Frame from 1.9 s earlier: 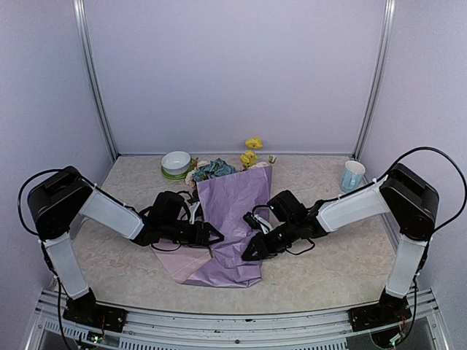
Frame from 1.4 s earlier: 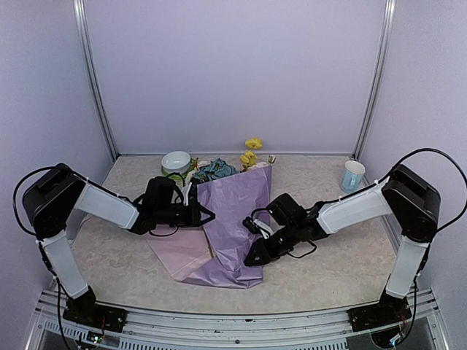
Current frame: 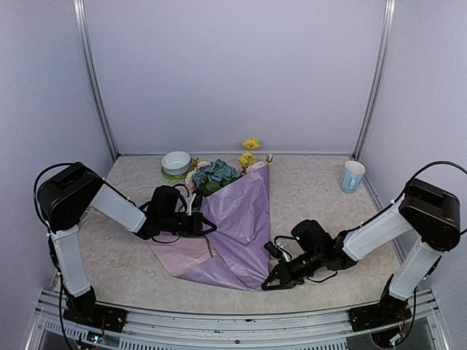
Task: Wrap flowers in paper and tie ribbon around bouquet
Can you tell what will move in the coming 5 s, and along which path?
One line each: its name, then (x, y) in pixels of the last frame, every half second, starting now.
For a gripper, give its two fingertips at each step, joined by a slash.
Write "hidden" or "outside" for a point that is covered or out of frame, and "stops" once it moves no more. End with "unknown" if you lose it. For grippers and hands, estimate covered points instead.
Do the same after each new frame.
robot's left gripper: (214, 227)/(214, 227) (212, 228)/(212, 228) (213, 228)/(213, 228) (214, 229)/(214, 229) (214, 229)/(214, 229) (213, 227)/(213, 227) (213, 227)/(213, 227) (211, 227)/(212, 227) (211, 225)/(211, 225) (198, 213)/(206, 212) (210, 273)/(215, 275)
robot's right gripper: (263, 289)/(264, 289) (268, 257)/(275, 257) (246, 240)/(250, 240) (258, 256)/(263, 254) (235, 274)/(236, 272) (251, 295)/(252, 293) (245, 277)/(247, 275) (234, 286)/(235, 285) (230, 273)/(231, 271) (240, 279)/(241, 278) (239, 279)/(241, 278)

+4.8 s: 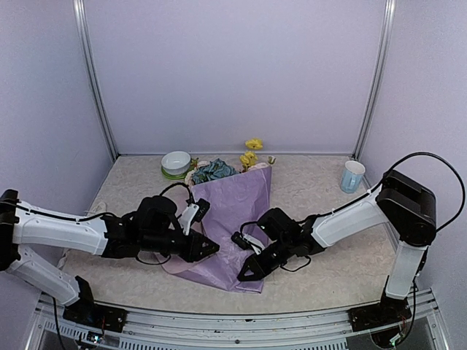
purple and pink wrapping paper: (213, 230) (213, 230) (213, 230) (213, 230) (213, 230) (213, 230) (213, 230) (216, 229) (228, 223) (236, 221) (237, 222)
robot's left gripper: (214, 245)/(218, 247) (213, 279)/(217, 281) (168, 285)/(173, 285) (173, 275)/(198, 268) (176, 283)/(201, 274) (177, 284)/(196, 269) (186, 275)/(194, 270) (184, 272)/(184, 272) (216, 248)/(216, 248) (240, 247)/(240, 247) (242, 254)/(242, 254)
robot's right gripper: (239, 279)/(241, 278) (239, 279)/(241, 278) (239, 279)/(240, 279) (239, 280)/(240, 279) (239, 280)/(240, 279) (238, 280)/(240, 279) (239, 280)/(240, 280) (239, 281)/(240, 280) (237, 281)/(238, 281) (239, 283)/(240, 283) (246, 257)/(247, 257)

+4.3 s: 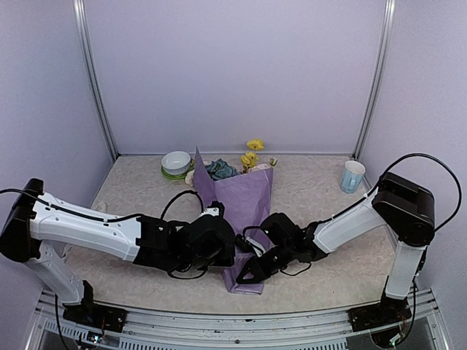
purple and pink wrapping paper: (236, 220) (237, 221) (238, 222) (242, 222) (246, 225) (248, 229) (248, 231) stops
bunch of artificial flowers: (228, 188) (228, 188) (229, 189) (230, 189) (232, 192) (233, 193) stops
robot's left gripper: (231, 247)/(232, 247) (238, 246)/(238, 246) (243, 257)/(244, 258) (264, 262)/(264, 262) (266, 273)/(267, 273) (266, 277)/(266, 277) (265, 277)/(266, 278) (266, 267)/(273, 274) (261, 236)/(263, 238) (265, 280)/(267, 284) (283, 291)/(286, 299)
robot's right gripper: (238, 282)/(239, 282) (240, 274)/(241, 274) (261, 235)/(263, 236) (252, 246)/(254, 247) (262, 237)/(264, 238) (260, 180)/(275, 181) (255, 202)/(260, 203) (264, 204)/(264, 204) (265, 206)/(265, 206) stops

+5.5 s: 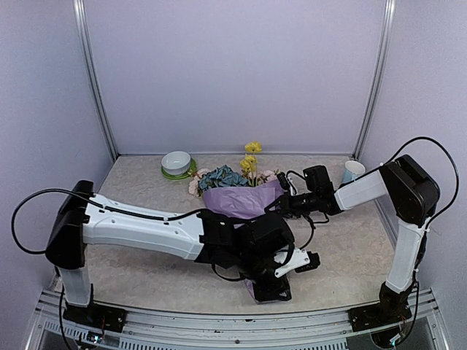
robot's left gripper: (286, 289)/(289, 299) (278, 278)/(282, 286) (272, 276)/(278, 286) (274, 279)/(279, 290) stops
robot's right gripper: (267, 210)/(267, 210) (268, 211)/(269, 211) (271, 205)/(283, 206) (283, 244)/(299, 247) (273, 247)/(284, 251) (272, 244)/(283, 249) (283, 226)/(297, 230) (304, 204)/(314, 206) (308, 194)/(320, 197) (284, 239)/(296, 244) (280, 240)/(290, 246)

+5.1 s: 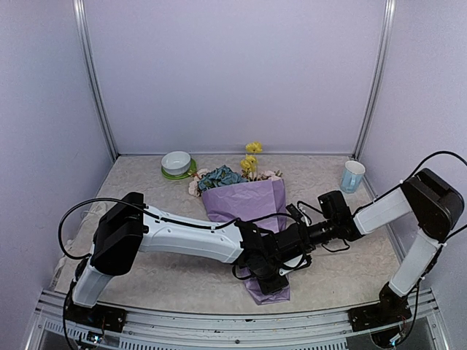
robot's left gripper: (274, 279)/(279, 291) (274, 280)/(279, 291) (280, 270)/(286, 282) (259, 294)/(262, 300) (260, 321)/(262, 328) (243, 255)/(247, 259) (212, 246)/(217, 248) (244, 270)/(249, 274) (224, 277)/(228, 281) (240, 242)/(245, 245) (215, 243)/(219, 245)
robot's right gripper: (274, 244)/(283, 249) (277, 252)/(278, 253) (278, 253)/(278, 253) (278, 254)/(278, 254) stops

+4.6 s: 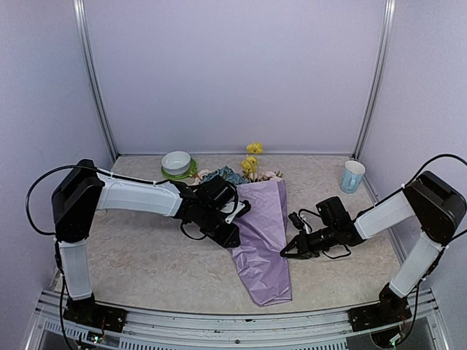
white printed ribbon: (79, 233) (79, 233) (79, 233) (79, 233) (79, 233) (79, 233) (79, 232) (81, 230) (109, 223) (152, 220) (185, 198)
robot's left gripper: (234, 242)/(239, 245) (207, 240)/(211, 242) (239, 261)/(243, 264) (181, 218)/(197, 221) (97, 209)/(118, 202) (97, 206)/(117, 201) (98, 209)/(116, 203) (108, 203)/(115, 202) (172, 182)/(172, 182) (192, 153)/(192, 153) (271, 97)/(272, 97)

